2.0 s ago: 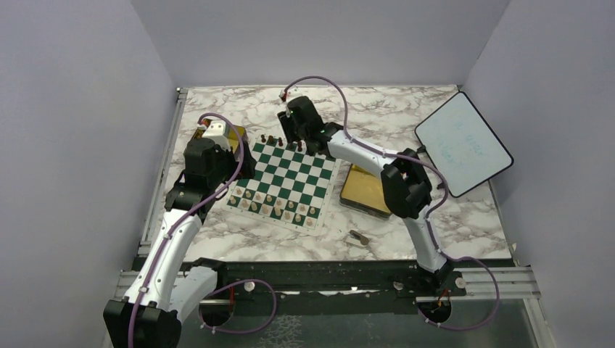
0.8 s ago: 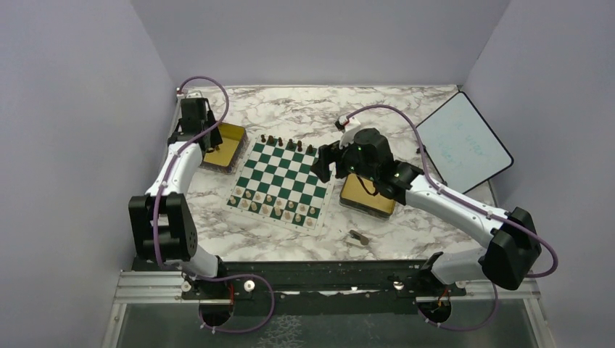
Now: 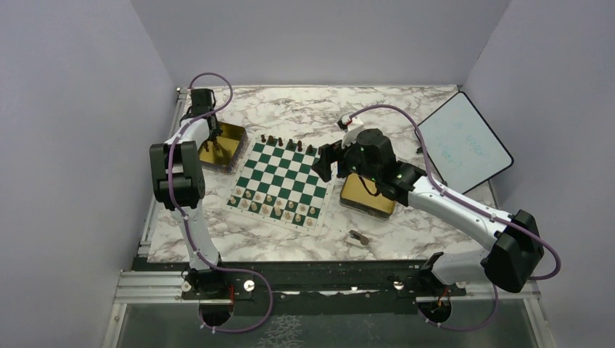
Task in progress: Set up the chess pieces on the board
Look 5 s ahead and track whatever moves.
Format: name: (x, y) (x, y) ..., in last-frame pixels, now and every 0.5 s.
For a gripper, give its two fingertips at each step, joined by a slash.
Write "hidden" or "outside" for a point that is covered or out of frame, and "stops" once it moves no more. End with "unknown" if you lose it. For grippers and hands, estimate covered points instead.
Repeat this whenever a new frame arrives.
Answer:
dark chess pawn: (215, 137) (215, 137) (215, 136) (214, 133) (223, 133) (250, 138) (259, 143) stops
robot's left gripper: (207, 135)/(212, 134) (209, 133)/(213, 133) (211, 134)/(213, 133) (209, 128)/(211, 128) (219, 128)/(221, 128) (250, 129)/(252, 129) (257, 141)/(259, 140) stops
robot's right gripper: (313, 166)/(334, 155) (314, 165)/(335, 155) (314, 164)/(335, 154) (318, 169)/(340, 159) (319, 169)/(341, 159) stops

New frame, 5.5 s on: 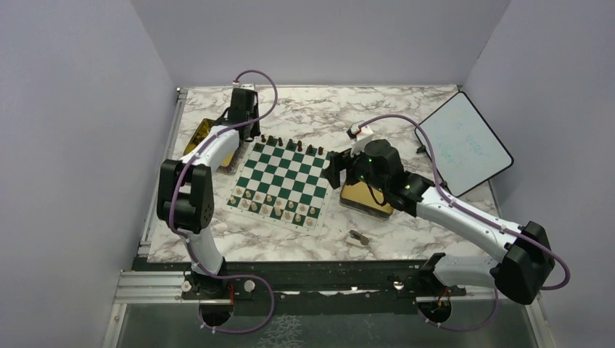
robot's left gripper: (245, 129)/(253, 129) (213, 131)/(221, 129) (206, 135)/(212, 133) (205, 126)/(209, 125) (207, 128)/(210, 127) stops

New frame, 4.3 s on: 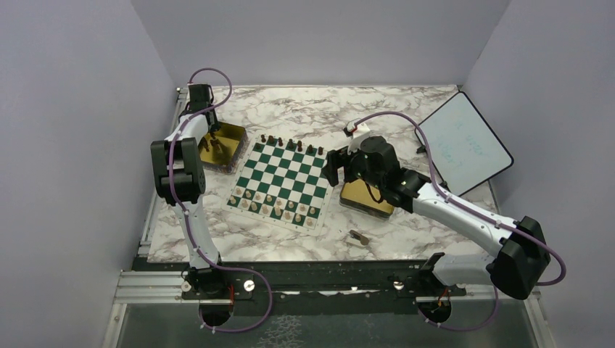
dark chess pawn: (213, 137) (213, 137) (213, 137) (212, 134) (228, 134) (254, 137) (267, 144) stops
robot's left gripper: (206, 130)/(211, 129) (208, 132)/(211, 131) (209, 132)/(211, 131) (207, 128)/(208, 128) (219, 128)/(221, 128) (261, 129)/(263, 129) (268, 139)/(270, 139) (268, 144)/(269, 144) stops

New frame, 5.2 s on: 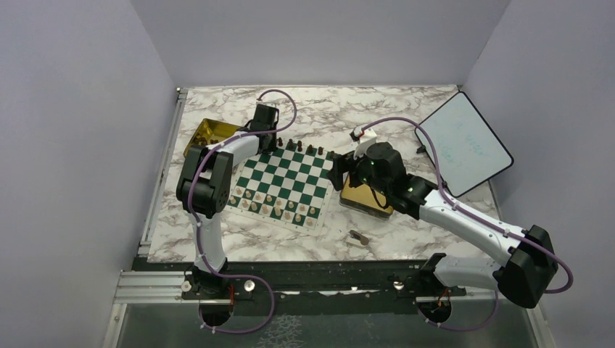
dark chess pawn: hidden hidden hidden hidden (208, 148) (208, 148) (208, 148) (210, 148) (210, 144) (216, 139) (247, 148)
robot's left gripper: (265, 146)/(271, 147) (262, 136)/(271, 136) (239, 129)/(248, 128) (211, 129)/(219, 127) (201, 133)/(208, 131) (203, 143)/(209, 142) (202, 149)/(207, 147) (207, 147)/(209, 147) (211, 140)/(213, 140) (214, 133)/(216, 133) (237, 137)/(238, 137)

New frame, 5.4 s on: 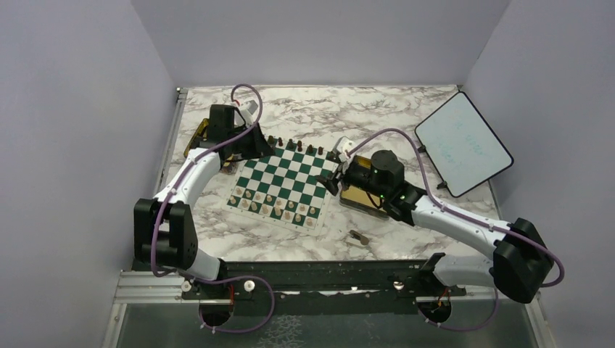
dark chess pawn: (272, 156) (293, 171) (301, 176) (302, 178) (302, 178) (301, 174) (298, 163) (297, 161) (297, 161) (298, 160) (290, 155)
robot's left gripper: (273, 152)/(274, 152) (297, 172)/(298, 172) (300, 177)/(301, 177) (301, 178)/(302, 178) (301, 179)/(302, 180) (297, 168)/(299, 168) (294, 157)/(298, 157) stops
robot's right gripper: (315, 176)/(325, 158) (307, 181)/(307, 168) (302, 179)/(301, 166) (302, 181)/(300, 171) (300, 178)/(299, 174) (297, 171)/(298, 167) (295, 166)/(296, 163) (295, 163)/(297, 160) (295, 163)/(297, 160) (295, 163)/(297, 160) (292, 175)/(306, 154)

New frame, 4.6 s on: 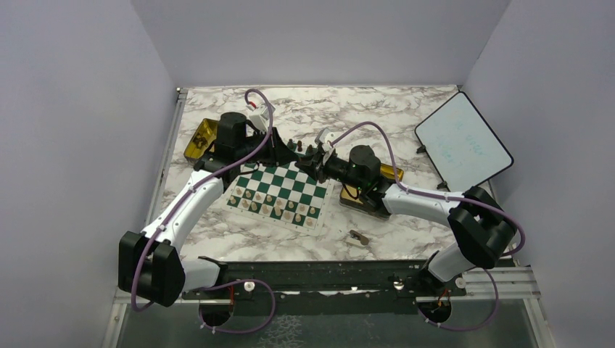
dark chess pawn: (298, 160) (288, 154) (279, 149) stops
robot's left gripper: (297, 156)/(298, 156) (294, 152)/(295, 152) (283, 141)/(285, 141) (278, 145)/(280, 145) (278, 146)/(280, 146) (277, 147)/(279, 147) (276, 149)/(279, 150) (274, 149)/(281, 149) (267, 130)/(276, 130) (218, 135)/(225, 133) (212, 144)/(219, 142)
robot's right gripper: (295, 163)/(297, 160) (295, 177)/(310, 155) (319, 164)/(341, 146) (338, 158)/(364, 145) (339, 157)/(366, 145) (340, 158)/(367, 146) (341, 157)/(368, 145) (341, 157)/(368, 145) stops

